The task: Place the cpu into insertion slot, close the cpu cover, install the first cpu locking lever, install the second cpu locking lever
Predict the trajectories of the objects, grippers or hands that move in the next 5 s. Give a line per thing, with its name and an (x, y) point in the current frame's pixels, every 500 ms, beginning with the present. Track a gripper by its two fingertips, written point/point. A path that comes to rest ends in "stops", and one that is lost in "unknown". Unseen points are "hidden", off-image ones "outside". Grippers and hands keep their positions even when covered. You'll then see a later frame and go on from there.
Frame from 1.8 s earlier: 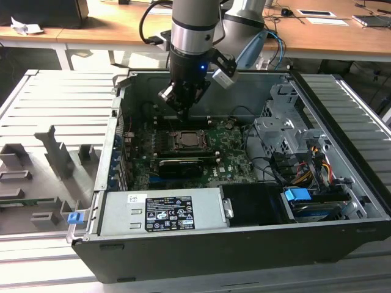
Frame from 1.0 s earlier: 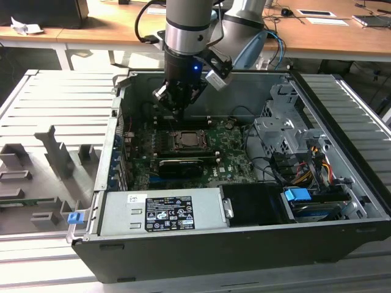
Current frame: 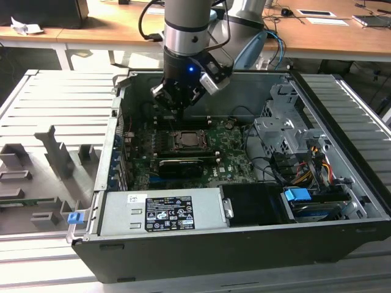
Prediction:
gripper: (178, 121)/(178, 121) (179, 121)/(178, 121) (177, 122)/(176, 122) (177, 122)/(176, 122) (176, 122)/(176, 122) (171, 122)/(171, 122) (164, 122)/(164, 123) (162, 122)/(162, 122) (161, 120)/(161, 120) (161, 119)/(161, 119) (164, 118)/(164, 118)

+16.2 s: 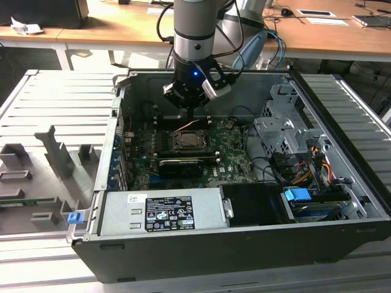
gripper: (189, 119)/(189, 119) (189, 119)/(189, 119) (189, 120)/(189, 120) (189, 121)/(189, 121) (189, 122)/(189, 122) (190, 122)/(189, 122) (192, 122)/(191, 122) (192, 124)/(192, 124) (194, 126)/(194, 126) stops

